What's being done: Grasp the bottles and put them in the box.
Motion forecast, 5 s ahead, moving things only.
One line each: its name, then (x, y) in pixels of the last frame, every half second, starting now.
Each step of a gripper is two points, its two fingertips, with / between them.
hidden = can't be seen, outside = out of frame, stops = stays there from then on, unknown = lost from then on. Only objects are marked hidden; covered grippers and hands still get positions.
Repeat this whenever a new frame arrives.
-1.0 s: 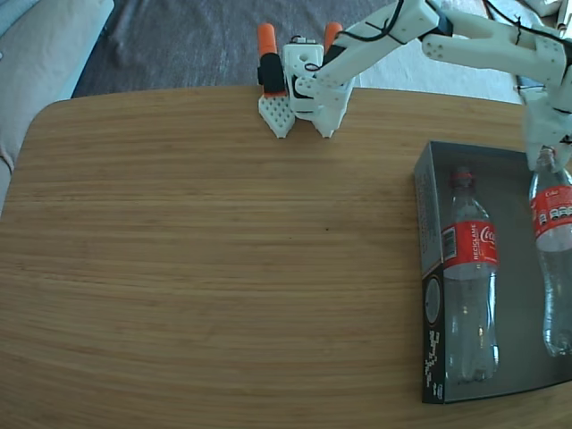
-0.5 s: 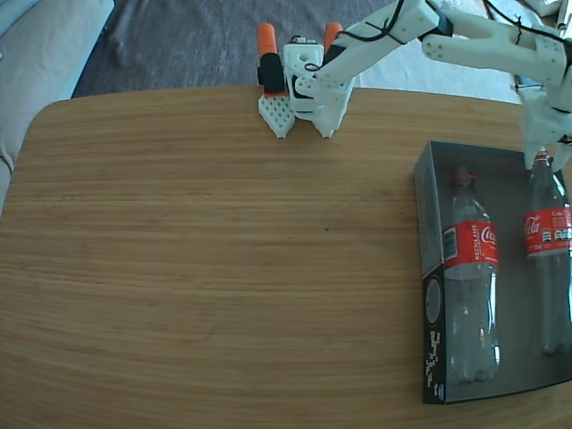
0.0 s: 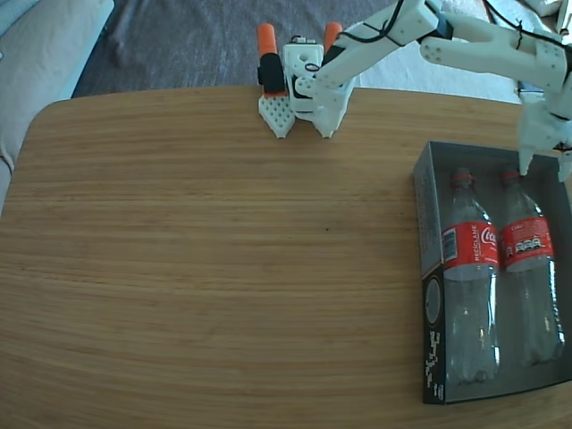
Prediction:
gripper: (528, 174)/(558, 179) (520, 198)/(554, 209) (502, 204)/(541, 223) (462, 225)/(486, 240) (413, 227)/(414, 228) (369, 221)/(369, 222) (331, 204)/(332, 204) (306, 208)/(307, 209) (306, 202)/(306, 202) (288, 201)/(288, 201) (306, 197)/(306, 197)

